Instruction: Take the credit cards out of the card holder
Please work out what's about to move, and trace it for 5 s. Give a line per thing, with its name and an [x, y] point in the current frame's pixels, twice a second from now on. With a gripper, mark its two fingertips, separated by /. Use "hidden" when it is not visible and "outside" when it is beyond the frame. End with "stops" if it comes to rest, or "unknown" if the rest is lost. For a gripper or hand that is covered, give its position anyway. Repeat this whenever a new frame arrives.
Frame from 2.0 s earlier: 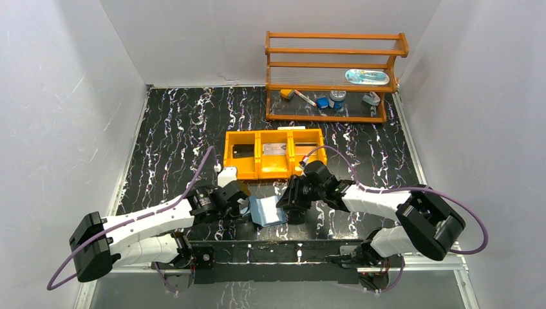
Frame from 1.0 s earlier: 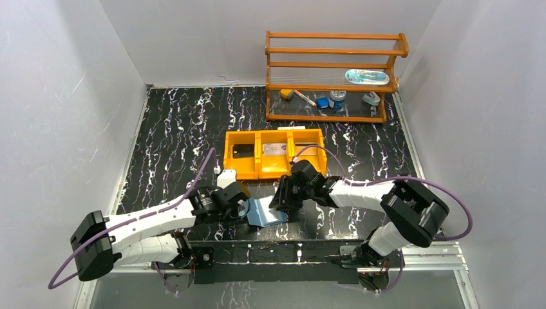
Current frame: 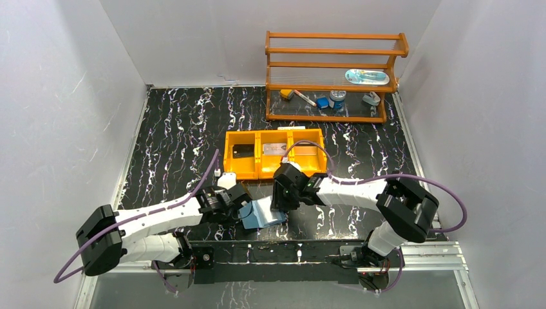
robot's left gripper: [232, 218]/[232, 218] [233, 218]/[233, 218] [233, 218]/[233, 218] [233, 219]/[233, 219] [233, 219]/[233, 219] [225, 219]/[232, 219] [224, 215]/[240, 214] stops
robot's right gripper: [271, 208]/[279, 208] [266, 204]/[276, 204] [266, 208]/[275, 208] [260, 209]/[267, 209] [245, 211]/[253, 212] [241, 218]/[249, 220] [246, 217]/[252, 219] [251, 214]/[257, 216] [262, 206]/[271, 207] [267, 207]/[277, 207] [267, 208]/[277, 209]

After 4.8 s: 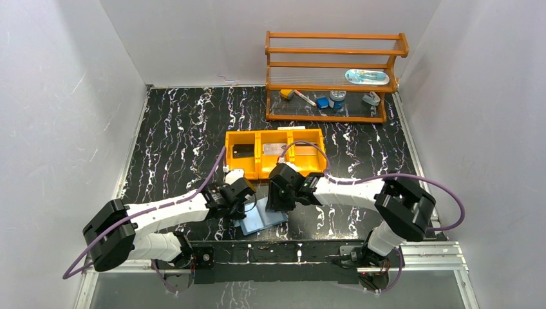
blue card holder: [262, 217] [264, 218] [266, 218] [269, 217] stops
gold card with black stripe: hidden hidden hidden hidden hidden hidden hidden hidden [283, 213] [273, 214] [269, 214]
robot's left gripper: [239, 214]/[242, 214] [240, 213]/[243, 213] [243, 210]/[245, 210] [245, 213]/[247, 213] [246, 218]/[248, 218] [250, 211]/[252, 211] stops
robot's right gripper: [266, 209]/[275, 209] [256, 213]/[264, 214] [245, 216]/[252, 219] [256, 200]/[268, 204] [279, 205]/[293, 210] [275, 202]/[292, 203] [276, 208]/[292, 209] [280, 207]/[286, 207] [268, 204]/[275, 205] [259, 208]/[266, 210] [265, 208]/[273, 211]

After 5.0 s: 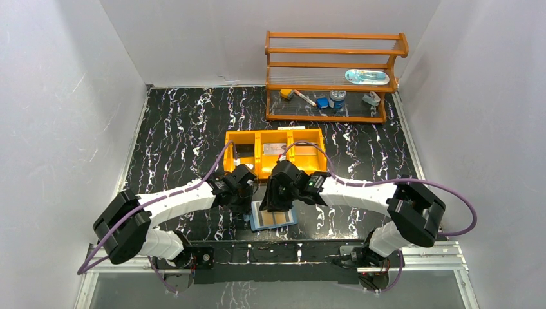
robot's left gripper: [248, 211]/[251, 212] [246, 202]/[257, 203] [255, 204]/[263, 205] [252, 219]/[256, 220] [252, 219]/[255, 219] [251, 219]/[254, 219] [250, 218]/[254, 218] [249, 210]/[260, 211] [247, 214]/[255, 215] stops
robot's right gripper: [260, 208]/[268, 210] [268, 208]/[277, 212] [269, 210]/[276, 213] [269, 212]/[274, 215] [271, 215]/[272, 215] [275, 214]/[275, 214] [277, 214]/[277, 214] [276, 214]/[276, 215] [275, 214]/[276, 215] [280, 213]/[280, 214] [281, 211]/[281, 211]

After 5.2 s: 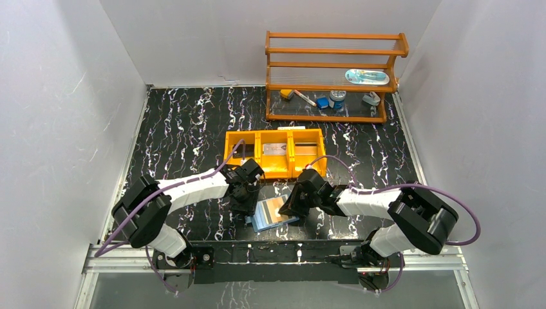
gold card with black stripe: [273, 211] [275, 210] [273, 211] [271, 211] [275, 210] [278, 210] [279, 210] [278, 210] [278, 210] [278, 210] [285, 203]
robot's left gripper: [243, 213]/[252, 214] [250, 200]/[265, 203] [248, 210]/[261, 213] [248, 211]/[257, 214] [248, 211]/[257, 214] [248, 211]/[257, 213] [246, 206]/[260, 209] [264, 203]/[273, 205] [264, 218]/[266, 218] stops

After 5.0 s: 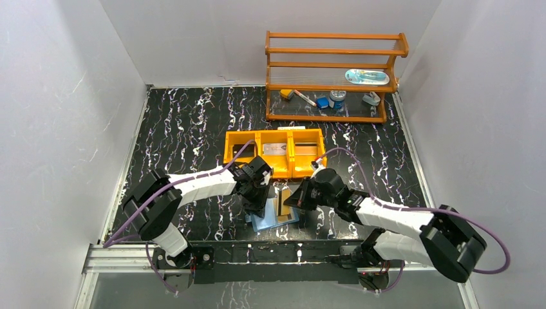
gold card with black stripe: [285, 202] [296, 182] hidden hidden hidden hidden hidden hidden hidden hidden [305, 149]
robot's left gripper: [262, 215]/[263, 216] [250, 193]/[261, 195] [217, 172]/[240, 172] [203, 177]/[228, 176] [205, 177]/[230, 176] [206, 178]/[231, 176] [207, 179]/[231, 177] [208, 180]/[232, 177] [208, 182]/[233, 179] [210, 183]/[234, 180] [222, 186]/[244, 183]
robot's right gripper: [285, 202]/[285, 202] [300, 178]/[300, 178] [310, 159]/[310, 159] [310, 147]/[310, 147] [307, 142]/[307, 142] [305, 142]/[305, 142] [305, 143]/[305, 143] [306, 147]/[307, 143] [305, 151]/[308, 143] [303, 146]/[307, 135] [292, 139]/[306, 132]

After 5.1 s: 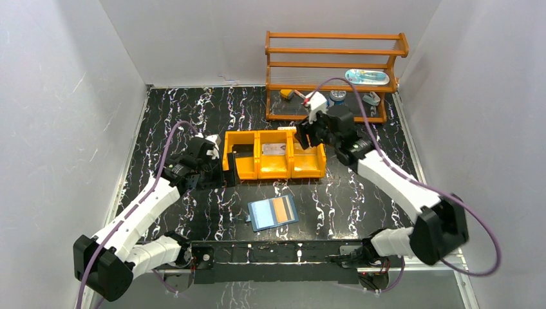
robot's left gripper: [218, 185]/[241, 183] [241, 188]/[259, 185] [254, 193]/[268, 191] [262, 202]/[275, 200] [264, 201]/[276, 200] [263, 201]/[276, 200] [263, 201]/[276, 200] [264, 203]/[277, 202] [267, 209]/[277, 208] [266, 215]/[271, 215] [268, 218]/[269, 218]
robot's right gripper: [294, 135]/[308, 126] [288, 189]/[298, 193] [282, 203]/[290, 206] [288, 210]/[293, 212] [284, 215]/[291, 219] [282, 212]/[287, 215] stops

